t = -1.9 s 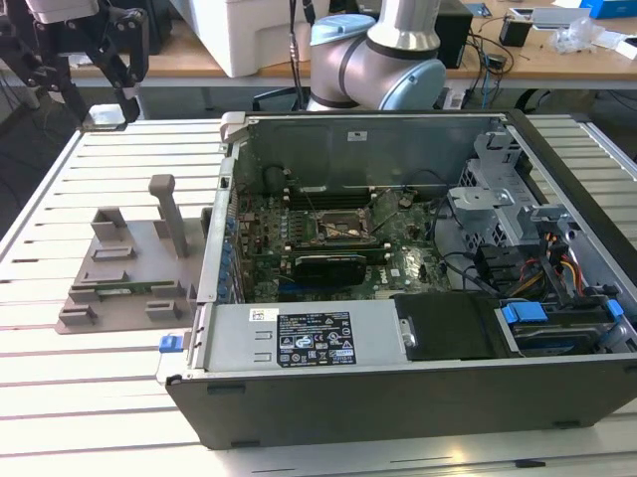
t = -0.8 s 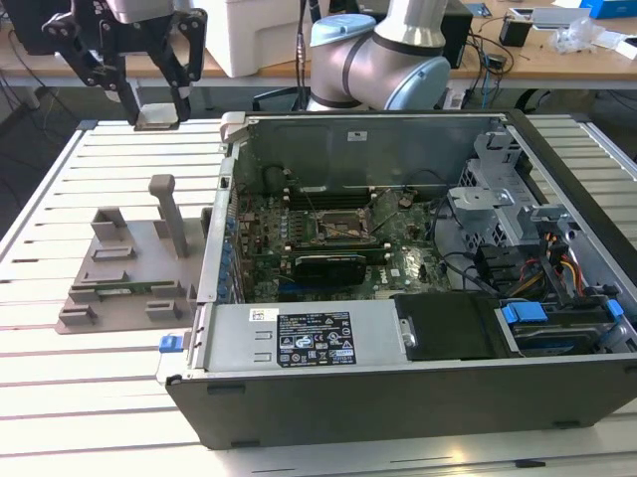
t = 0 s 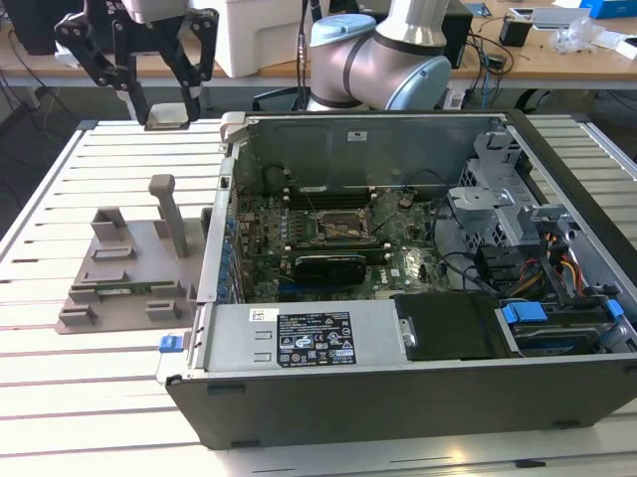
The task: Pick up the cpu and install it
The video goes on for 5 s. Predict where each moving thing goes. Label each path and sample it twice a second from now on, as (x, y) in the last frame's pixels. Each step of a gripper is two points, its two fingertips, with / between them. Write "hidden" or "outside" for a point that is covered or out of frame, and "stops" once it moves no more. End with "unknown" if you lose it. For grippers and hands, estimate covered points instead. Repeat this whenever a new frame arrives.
silver square CPU: (167, 117) (175, 117) (183, 116) (189, 116) (195, 116) (201, 116) (212, 115) (220, 115) (230, 115) (238, 115) (245, 115)
gripper: (194, 119)/(152, 120) (200, 119)/(158, 120) (207, 118)/(165, 120) (214, 118)/(172, 120) (220, 118)/(179, 120) (227, 118)/(185, 120) (237, 118)/(196, 120) (244, 118)/(202, 120) (253, 118)/(212, 120) (261, 118)/(219, 120) (268, 118)/(227, 119)

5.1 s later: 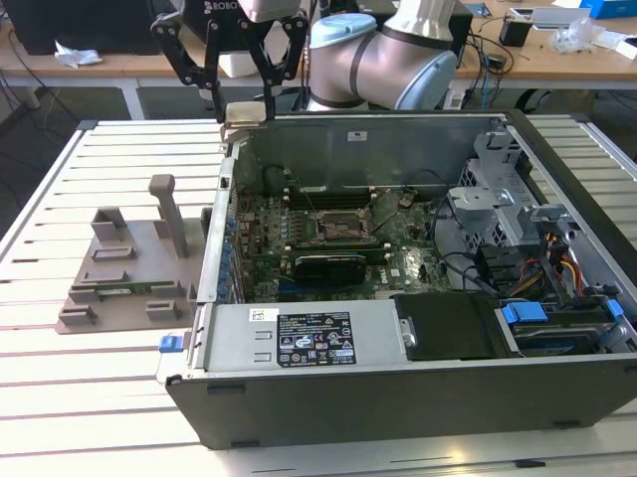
silver square CPU: (246, 115) (256, 115) (264, 114) (271, 114) (277, 114) (283, 114) (289, 114) (295, 114) (301, 115) (309, 118) (317, 123)
gripper: (269, 118)/(228, 119) (279, 117)/(238, 119) (285, 117)/(244, 119) (291, 117)/(250, 119) (299, 117)/(258, 119) (305, 117)/(265, 119) (309, 117)/(269, 119) (316, 117)/(275, 119) (323, 118)/(283, 119) (330, 120)/(291, 122) (334, 126)/(295, 128)

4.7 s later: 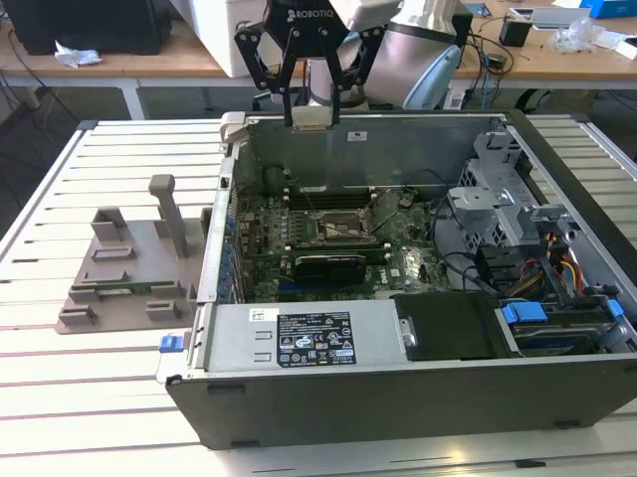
silver square CPU: (312, 119) (320, 125) (329, 132) (337, 142) (342, 151) (346, 159) (350, 167) (353, 174) (353, 180) stops
gripper: (331, 121)/(292, 123) (338, 129)/(300, 131) (346, 134)/(309, 135) (353, 144)/(317, 145) (358, 151)/(323, 153) (363, 159)/(328, 160) (368, 169)/(334, 171) (368, 176)/(335, 177) (368, 181)/(336, 182) stops

